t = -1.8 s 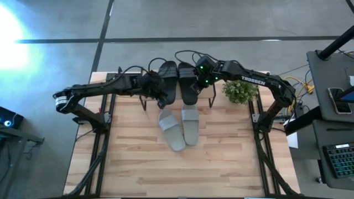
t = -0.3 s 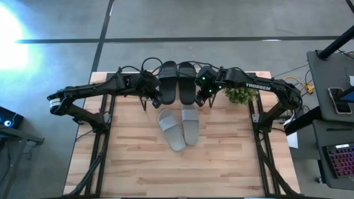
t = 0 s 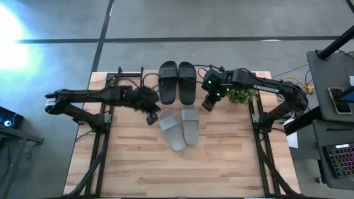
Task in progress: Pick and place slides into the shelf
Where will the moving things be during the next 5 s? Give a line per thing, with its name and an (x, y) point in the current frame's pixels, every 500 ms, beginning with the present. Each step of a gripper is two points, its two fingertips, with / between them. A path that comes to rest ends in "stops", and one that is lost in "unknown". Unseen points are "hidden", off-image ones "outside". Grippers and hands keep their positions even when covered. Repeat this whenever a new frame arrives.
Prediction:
robot's left gripper: (160, 108)/(160, 108) (158, 134)/(158, 134) (159, 137)/(159, 137) (164, 136)/(164, 136) (164, 126)/(164, 126) (161, 128)/(161, 128) (161, 135)/(161, 135) (158, 129)/(158, 129) (159, 121)/(160, 121) (162, 121)/(162, 121) (159, 121)/(159, 121)
robot's right gripper: (205, 103)/(205, 103) (215, 124)/(215, 124) (205, 128)/(205, 128) (204, 127)/(204, 127) (210, 138)/(210, 138) (202, 137)/(202, 137) (194, 130)/(194, 130) (201, 128)/(201, 128) (201, 128)/(201, 128) (202, 128)/(202, 128) (196, 123)/(196, 123)

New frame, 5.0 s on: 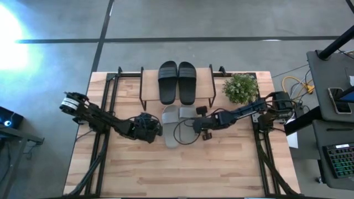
light gray slide sandal: (188, 123) (188, 123) (188, 123) (188, 122) (188, 122) (188, 122) (188, 122) (188, 122) (188, 116) stops
robot's left gripper: (159, 121)/(159, 121) (167, 136)/(168, 137) (173, 156)/(173, 156) (178, 149)/(178, 149) (178, 148)/(178, 148) (167, 146)/(167, 146) (159, 153)/(159, 153) (156, 151)/(156, 152) (156, 151)/(156, 152) (156, 152)/(157, 152) (162, 154)/(162, 154)
robot's right gripper: (196, 123)/(196, 123) (203, 125)/(203, 125) (202, 133)/(202, 133) (202, 134)/(202, 134) (203, 136)/(203, 136) (199, 142)/(199, 142) (194, 153)/(194, 153) (186, 146)/(186, 146) (186, 133)/(186, 133) (184, 138)/(184, 138) (184, 138)/(184, 138)

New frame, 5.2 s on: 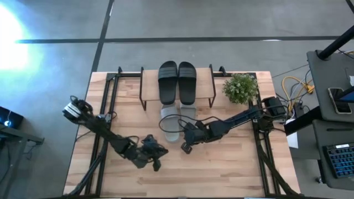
light gray slide sandal: (170, 121) (170, 119) (170, 117) (169, 113) stops
light gray slide sandal: (188, 114) (188, 114) (188, 114) (188, 114) (188, 114) (188, 108) (188, 102) stops
robot's left gripper: (168, 151)/(168, 152) (176, 146)/(176, 146) (176, 133)/(176, 133) (177, 135)/(177, 136) (171, 140)/(171, 141) (171, 141)/(171, 141) (171, 141)/(171, 141) (169, 141)/(169, 141) (169, 140)/(169, 141) (170, 141)/(170, 142) (173, 135)/(173, 136)
robot's right gripper: (184, 139)/(184, 139) (184, 138)/(184, 138) (185, 138)/(185, 138) (186, 138)/(186, 138) (188, 138)/(188, 138) (189, 130)/(189, 130) (188, 120)/(188, 120) (184, 133)/(184, 133) (193, 140)/(193, 140) (195, 137)/(195, 137) (196, 136)/(196, 136)

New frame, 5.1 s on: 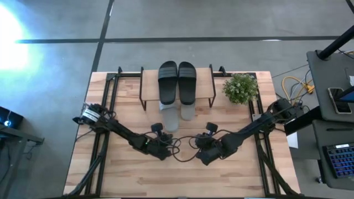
light gray slide sandal: (169, 112) (168, 104) (167, 98) stops
robot's left gripper: (173, 135)/(173, 135) (171, 125)/(172, 126) (169, 116)/(169, 116) (163, 124)/(163, 124) (153, 130)/(154, 130) (151, 133)/(151, 133) (151, 132)/(151, 133) (153, 130)/(153, 130) (154, 128)/(154, 128) (152, 120)/(153, 120) (167, 117)/(167, 117)
robot's right gripper: (196, 136)/(196, 136) (197, 136)/(197, 136) (197, 136)/(197, 136) (196, 132)/(196, 132) (187, 128)/(187, 128) (187, 121)/(187, 121) (187, 118)/(187, 118) (187, 115)/(187, 115) (196, 121)/(196, 121) (205, 122)/(205, 122) (205, 122)/(205, 122)

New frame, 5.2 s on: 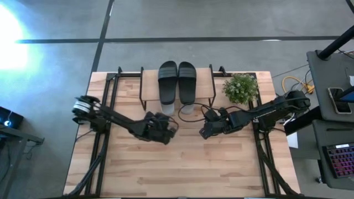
robot's left gripper: (169, 118)/(169, 118) (171, 111)/(171, 111) (171, 108)/(171, 108) (172, 108)/(172, 108) (169, 111)/(169, 111) (172, 113)/(172, 113) (169, 114)/(169, 114) (174, 109)/(174, 109) (161, 115)/(161, 115) (162, 115)/(162, 115) (167, 111)/(167, 111)
robot's right gripper: (205, 122)/(205, 122) (208, 121)/(208, 121) (219, 116)/(219, 116) (223, 115)/(223, 115) stops

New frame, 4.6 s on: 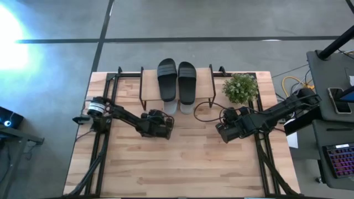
robot's left gripper: (163, 114)/(163, 114) (166, 111)/(166, 111) (166, 116)/(166, 116) (162, 129)/(162, 129) (158, 133)/(158, 133) (166, 117)/(166, 117) (154, 100)/(154, 100) (146, 99)/(146, 99) (138, 105)/(138, 105) (139, 111)/(139, 112) (141, 113)/(141, 113)
robot's right gripper: (224, 115)/(224, 115) (224, 115)/(224, 115) (214, 123)/(214, 123) (204, 119)/(204, 119) (195, 125)/(195, 125) (185, 131)/(185, 131) (207, 109)/(207, 109) (232, 99)/(232, 99) (234, 103)/(234, 103) (231, 109)/(231, 109) (224, 116)/(224, 116)

